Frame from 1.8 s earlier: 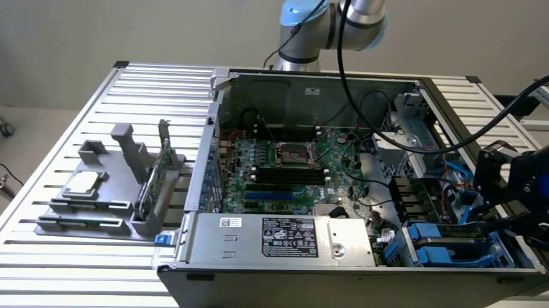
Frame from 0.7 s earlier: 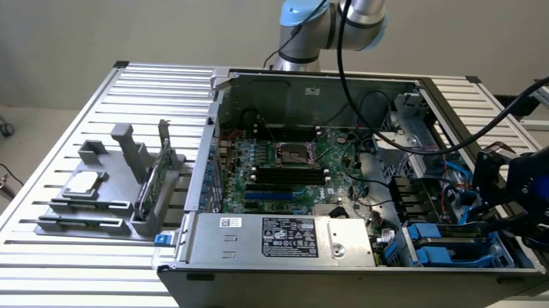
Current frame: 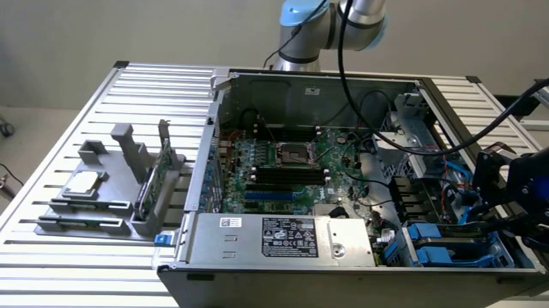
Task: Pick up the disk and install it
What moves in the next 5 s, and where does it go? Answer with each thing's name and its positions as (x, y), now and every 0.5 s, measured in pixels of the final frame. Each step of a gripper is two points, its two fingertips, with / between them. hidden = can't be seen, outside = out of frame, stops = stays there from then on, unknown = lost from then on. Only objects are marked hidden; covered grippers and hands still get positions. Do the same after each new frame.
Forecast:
gripper: (486, 230)/(473, 216) (486, 230)/(473, 216) (485, 230)/(473, 215) (485, 229)/(472, 215) (484, 228)/(472, 214) (483, 227)/(471, 213) (480, 224)/(473, 216) (479, 224)/(473, 216) (478, 221)/(474, 217) (479, 217)/(475, 212) (475, 213)/(471, 209)

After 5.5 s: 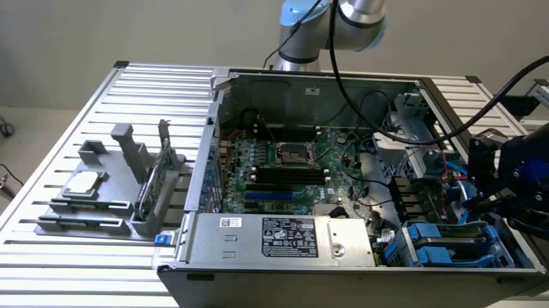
gripper: (473, 214)/(468, 209) (474, 214)/(471, 209) (476, 217)/(473, 212) (473, 219)/(469, 214) (467, 220)/(465, 215) (466, 220)/(463, 215) (466, 221)/(463, 216) (466, 222)/(463, 217) (466, 225)/(464, 219) (467, 228)/(465, 223) (468, 231)/(466, 226)

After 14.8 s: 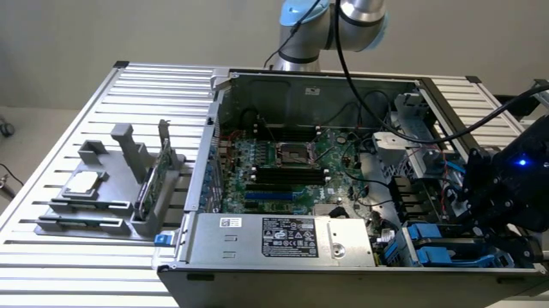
gripper: (464, 233)/(462, 228) (464, 234)/(461, 229) (463, 234)/(461, 229) (465, 234)/(462, 227) (473, 230)/(468, 218) (478, 224)/(472, 212) (470, 221)/(465, 209) (458, 221)/(453, 208) (454, 220)/(449, 207) stops

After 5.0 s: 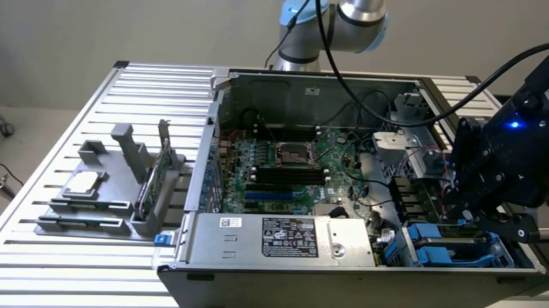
gripper: (454, 220)/(449, 207) (454, 220)/(449, 207) (453, 217)/(448, 205) (453, 210)/(447, 198) (461, 209)/(456, 197) (464, 207)/(458, 195) (466, 204)/(460, 193) stops

